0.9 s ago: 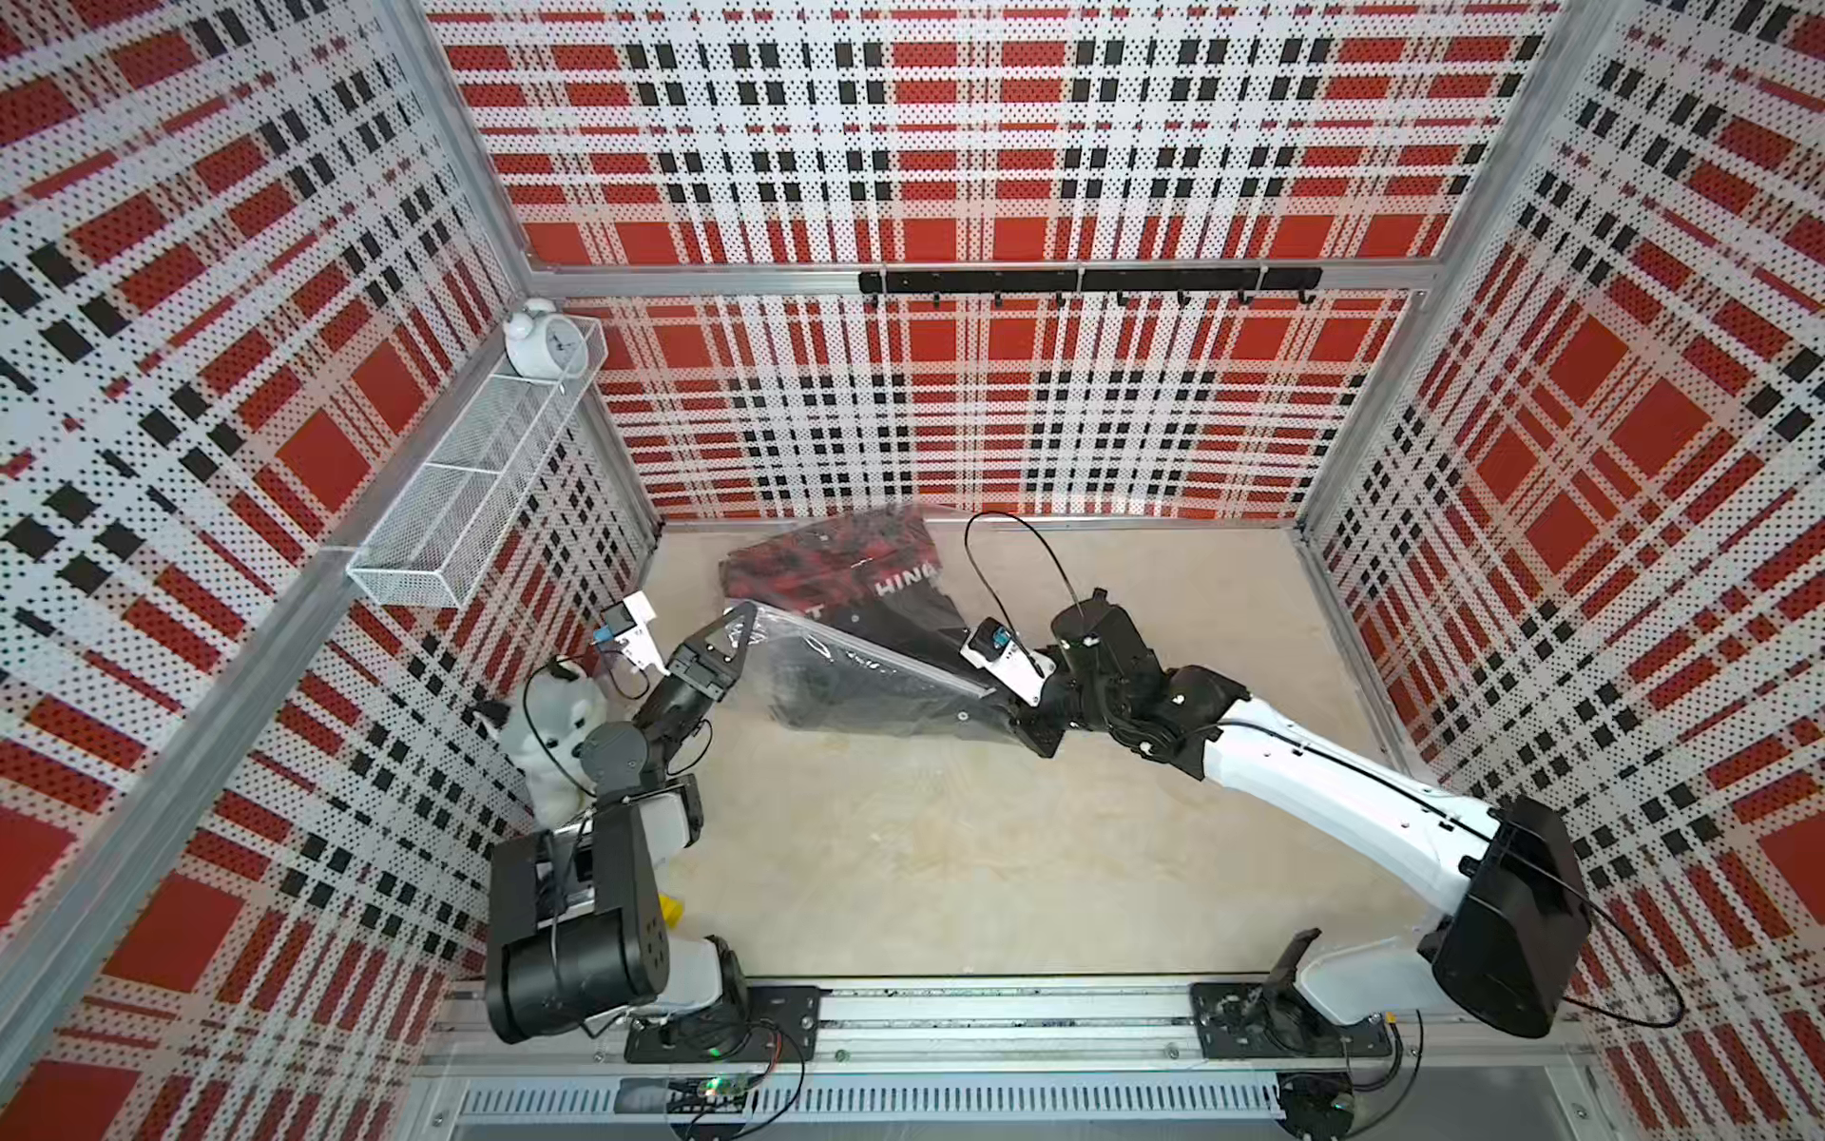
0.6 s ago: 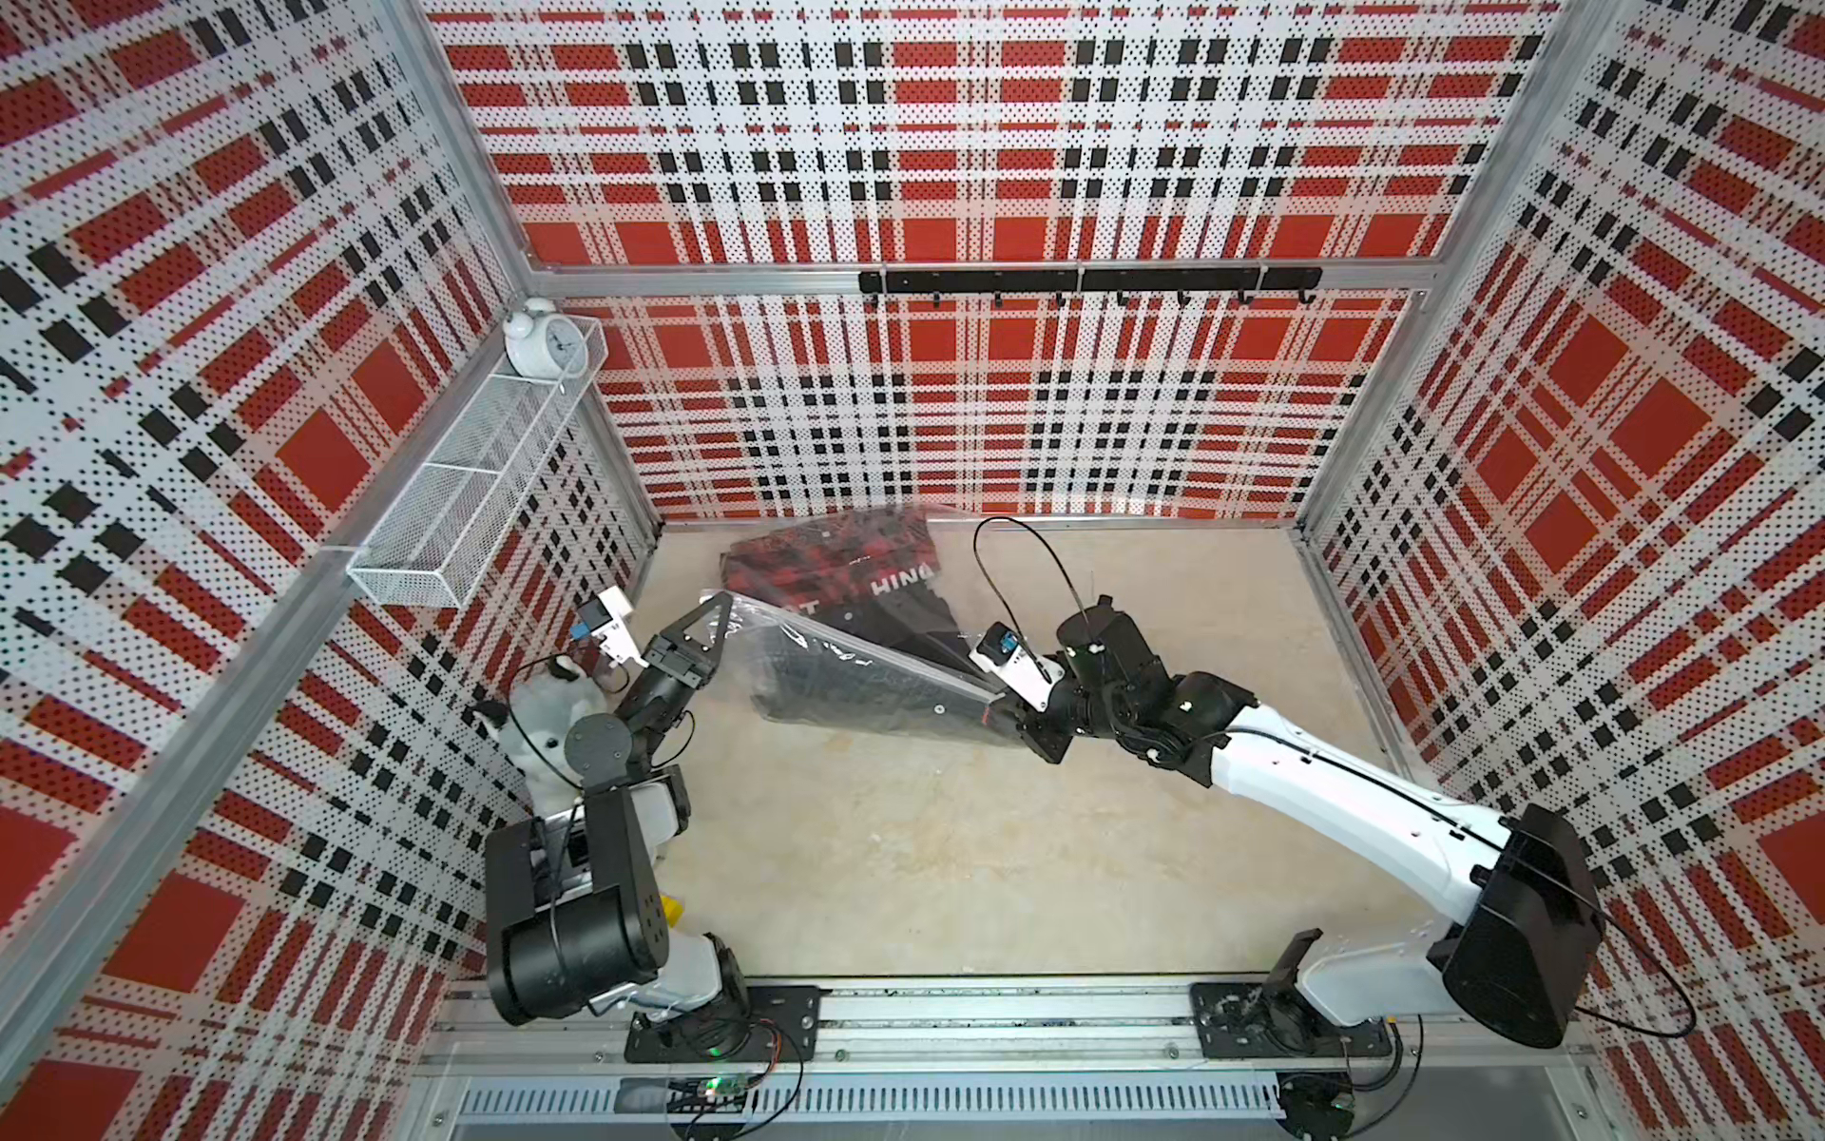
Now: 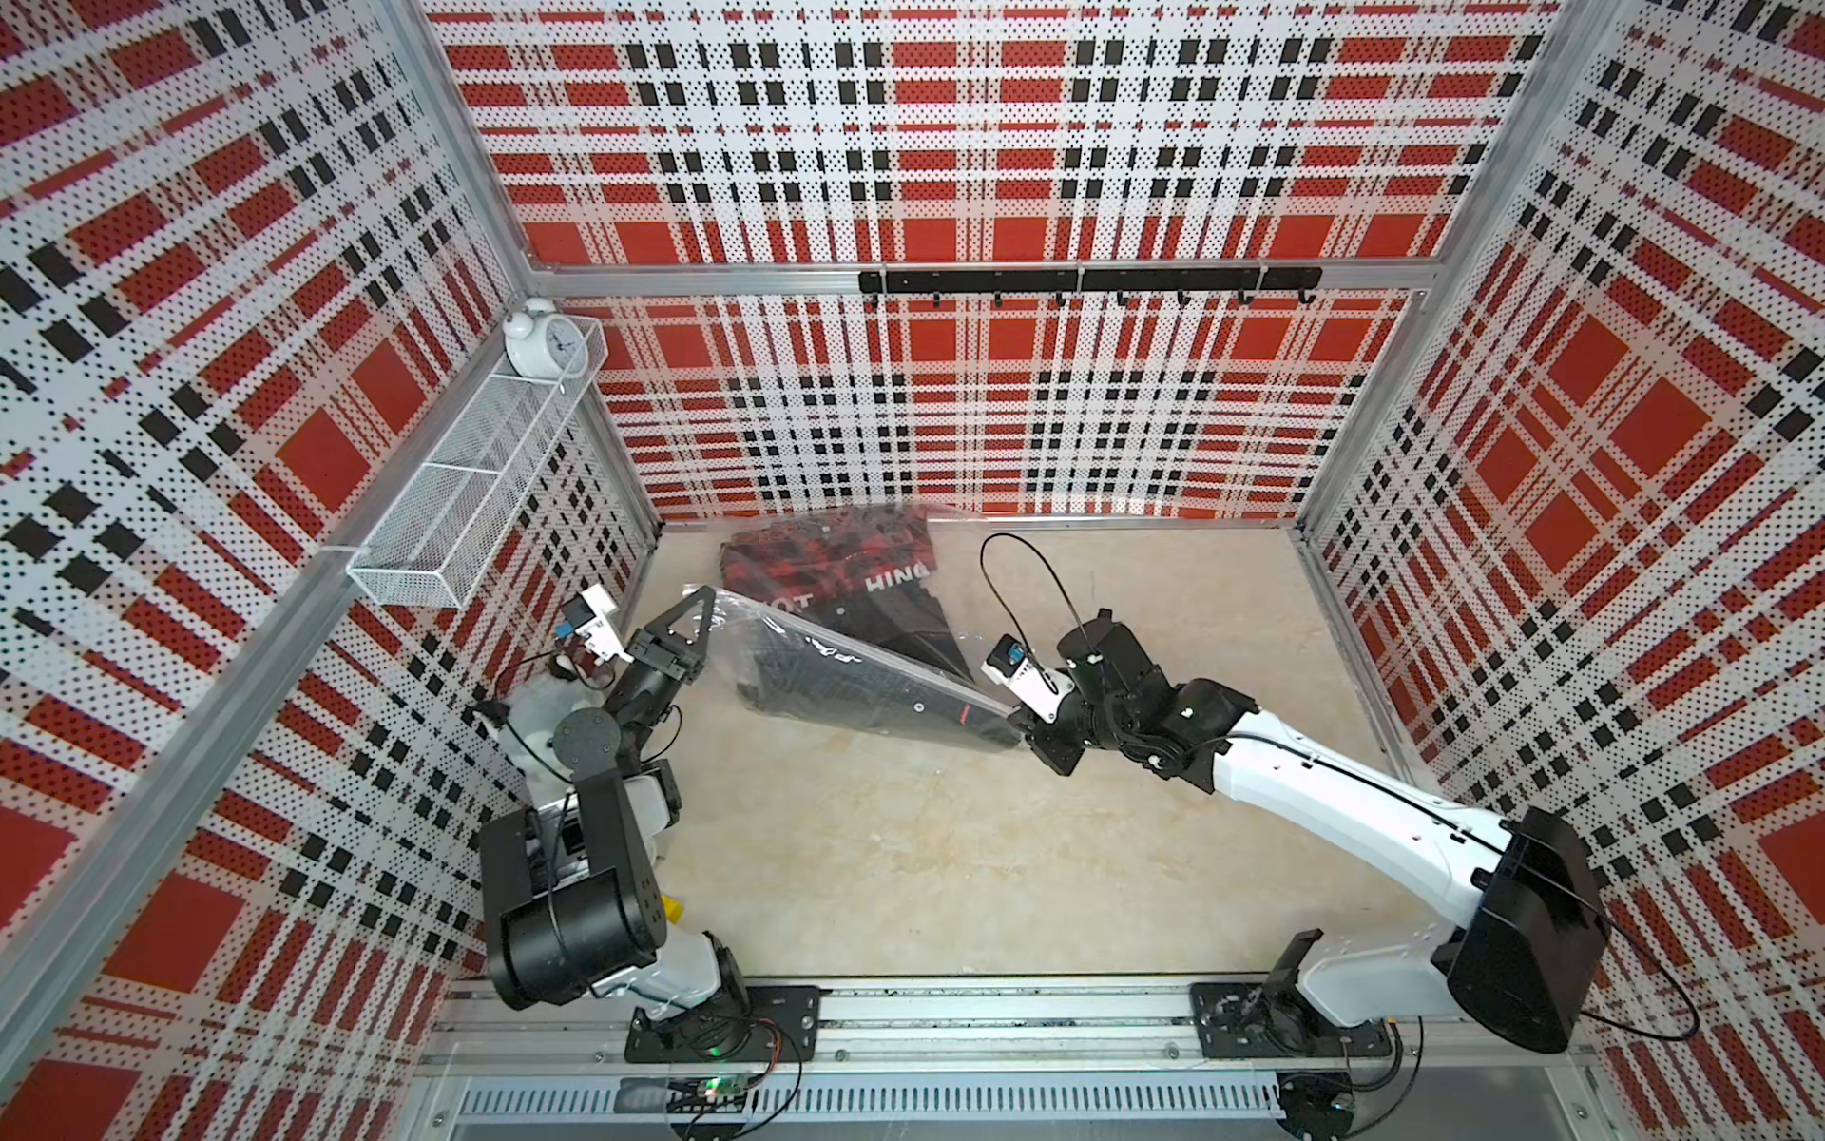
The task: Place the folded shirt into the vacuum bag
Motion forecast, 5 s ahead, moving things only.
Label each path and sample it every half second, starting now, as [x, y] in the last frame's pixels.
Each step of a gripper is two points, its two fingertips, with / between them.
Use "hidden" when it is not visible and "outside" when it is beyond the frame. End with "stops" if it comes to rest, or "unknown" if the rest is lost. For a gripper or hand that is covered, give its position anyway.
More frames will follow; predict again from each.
clear plastic vacuum bag: [847, 633] [844, 636] [841, 636] [841, 636] [841, 636] [838, 633] [861, 629] [934, 619] [976, 630] [1006, 687] [1021, 716]
black and red plaid shirt: [847, 628] [844, 630] [841, 630] [838, 630] [838, 630] [835, 628] [855, 627] [920, 620] [960, 629] [992, 666] [1007, 682]
robot's left gripper: [705, 592]/[705, 591] [697, 594]/[697, 593] [687, 594]/[686, 593] [686, 590]/[686, 590] [687, 590]/[687, 589] [659, 568]/[659, 567] [737, 541]/[737, 541] [908, 511]/[908, 511] [1113, 633]/[1114, 633] [1144, 712]/[1184, 734] [1001, 689]/[1052, 700]
robot's right gripper: [1018, 722]/[1022, 715] [1032, 729]/[1037, 723] [1032, 730]/[1037, 723] [1032, 731]/[1037, 724] [1032, 731]/[1036, 725] [1054, 763]/[1076, 734] [1062, 736]/[1112, 696] [1155, 664]/[1221, 659] [1235, 636]/[1306, 662] [1238, 651]/[1308, 680] [1187, 710]/[1244, 730]

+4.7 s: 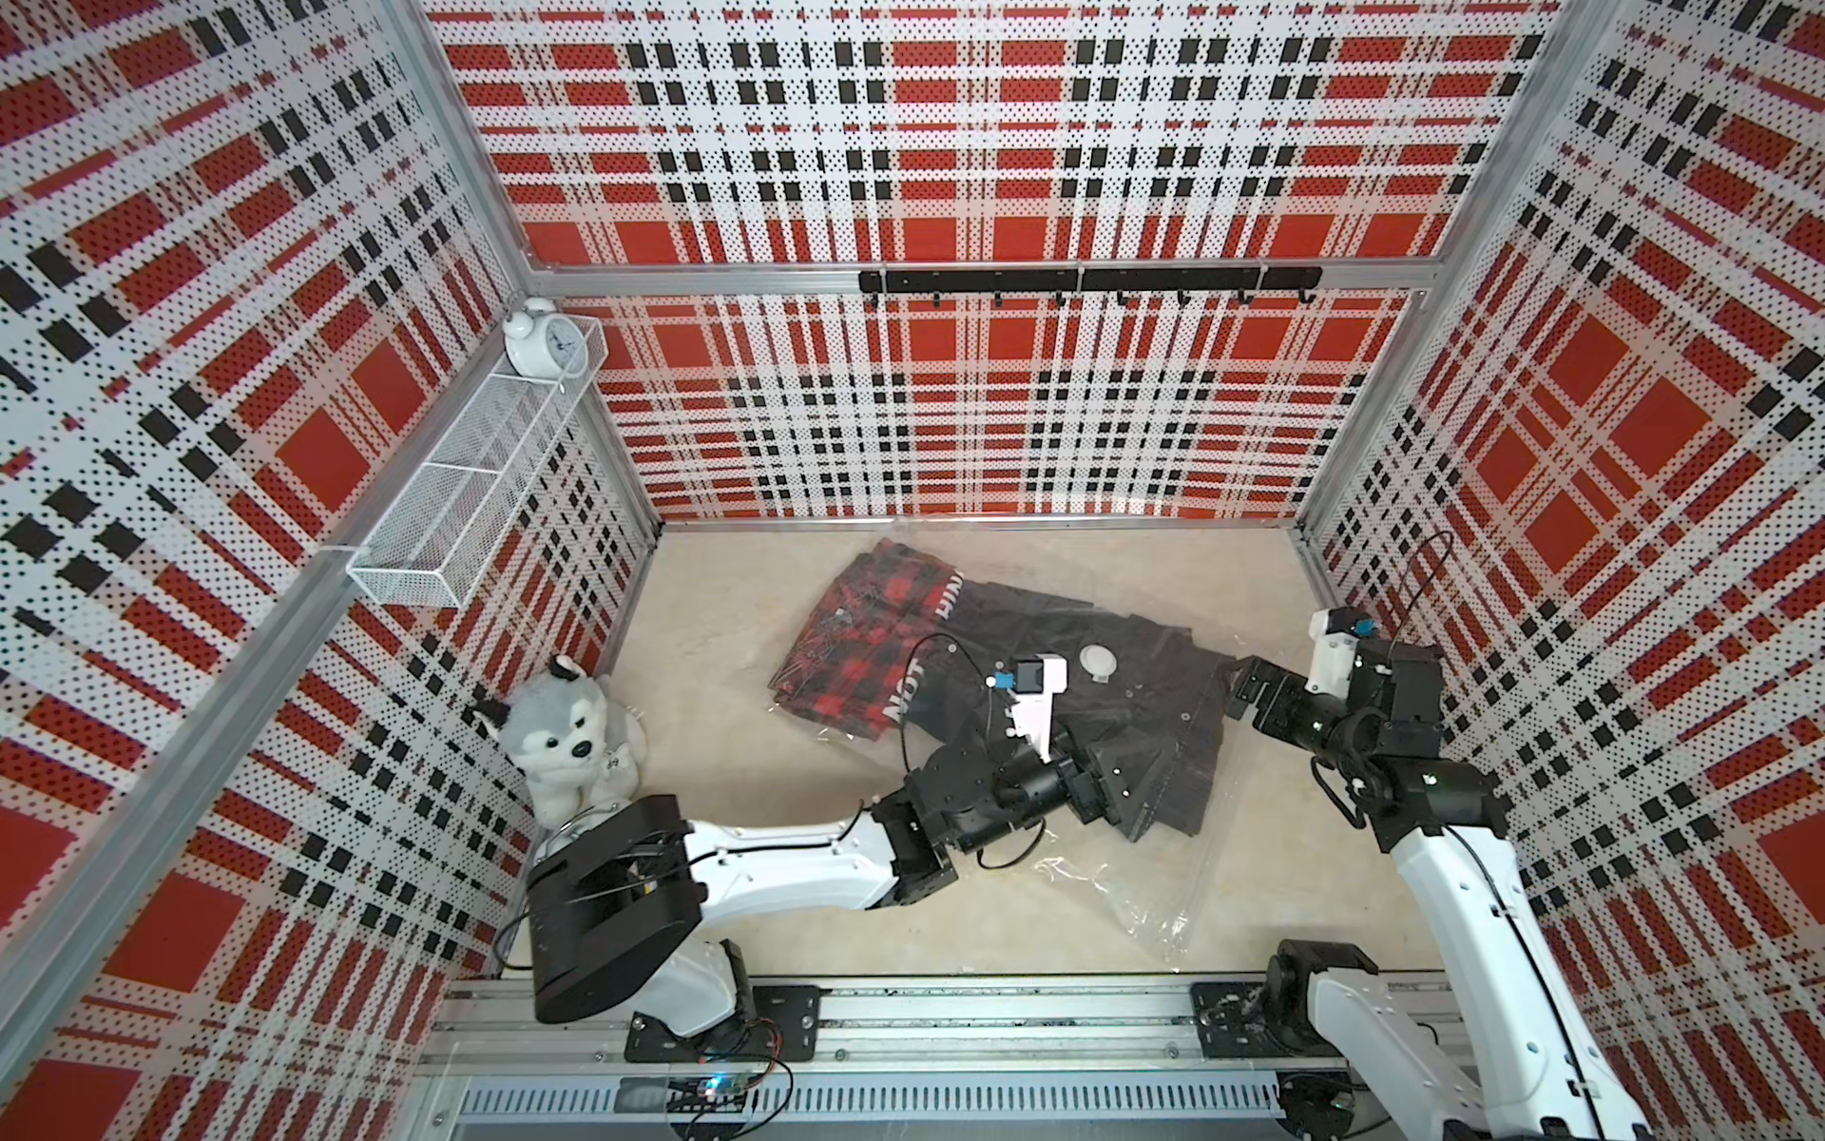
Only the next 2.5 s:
robot's left gripper: [1124, 712]/[1168, 740] [920, 673]/[978, 677] [724, 686]/[796, 660] [671, 736]/[742, 707] [678, 712]/[750, 687] [687, 674]/[759, 652]
robot's right gripper: [1219, 670]/[1285, 696] [1192, 708]/[1252, 717] [1230, 694]/[1304, 701] [1239, 705]/[1313, 726] [1229, 686]/[1302, 701] [1194, 649]/[1266, 652]

